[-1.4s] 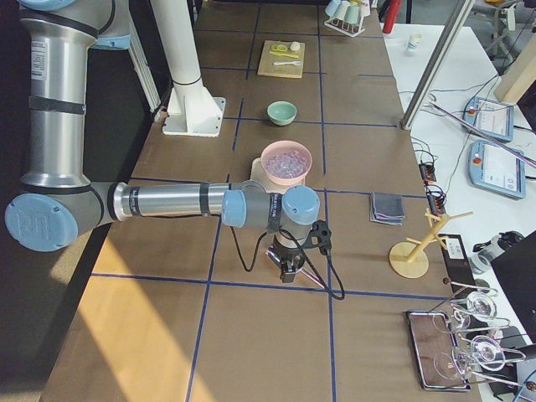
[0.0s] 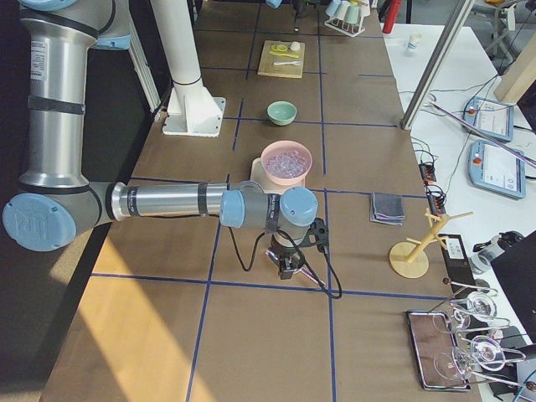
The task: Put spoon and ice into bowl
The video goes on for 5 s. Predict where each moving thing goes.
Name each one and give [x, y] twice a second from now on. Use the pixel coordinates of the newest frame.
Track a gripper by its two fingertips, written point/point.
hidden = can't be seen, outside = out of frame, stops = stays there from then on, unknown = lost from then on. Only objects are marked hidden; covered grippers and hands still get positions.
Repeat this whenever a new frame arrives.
white spoon: [287, 63] [287, 63] [287, 63] [287, 63] [287, 63] [287, 63] [287, 65] [283, 77] [280, 89] [275, 102] [274, 108]
left gripper: [286, 279]/[286, 275] [285, 280]/[286, 276] [284, 281]/[285, 277] [284, 281]/[284, 277] [283, 281]/[284, 276] [283, 281]/[284, 276] [283, 280]/[284, 276] [284, 277]/[286, 273] [286, 274]/[287, 270] [287, 271]/[289, 267] [287, 251]/[289, 248]
right gripper: [296, 33]/[296, 30] [294, 46]/[294, 43] [291, 59]/[292, 56] [289, 67]/[290, 62] [289, 67]/[290, 63] [289, 65]/[289, 62] [288, 66]/[288, 64] [284, 79]/[284, 76] [280, 91]/[280, 88] [278, 101]/[279, 98] [282, 96]/[283, 92]

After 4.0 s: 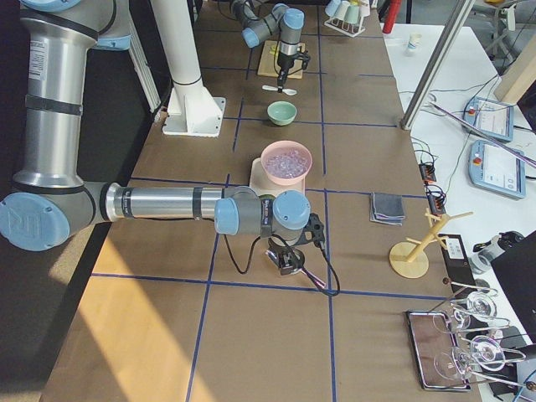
white spoon: [280, 90] [275, 103] [274, 108] [275, 108] [276, 107] [276, 107] hidden hidden hidden hidden hidden
clear ice cube: [283, 164] [283, 164] hidden hidden hidden [283, 164] [283, 164] [283, 164] [283, 161] [283, 143] [283, 126]
left gripper: [286, 274]/[287, 270] [287, 271]/[289, 267] [287, 248]/[289, 245] [285, 213]/[288, 212] [282, 181]/[287, 181] [277, 171]/[288, 170] [277, 167]/[288, 166] [278, 165]/[288, 165] [280, 159]/[287, 160] [279, 139]/[289, 139] [279, 119]/[290, 119]
right gripper: [280, 92]/[280, 89] [278, 102]/[279, 98] [283, 94]/[284, 91] [292, 76]/[293, 73] [300, 59]/[301, 56] [301, 51]/[301, 49] [301, 49]/[301, 46] stops

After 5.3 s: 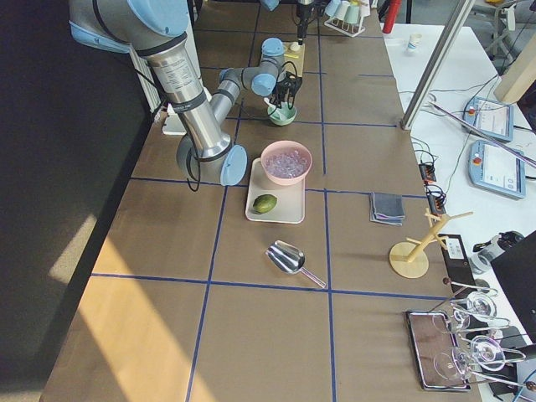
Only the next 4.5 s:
left gripper: [279, 108]/[291, 107] [279, 115]/[287, 116] [279, 123]/[284, 124] [280, 154]/[283, 154] [282, 208]/[284, 205] [281, 238]/[283, 234] [280, 262]/[281, 258] [279, 279]/[280, 274] stops
right gripper: [300, 44]/[301, 42] [301, 38]/[301, 36] [301, 32]/[301, 30] [301, 29]/[301, 27] outside outside outside outside outside outside

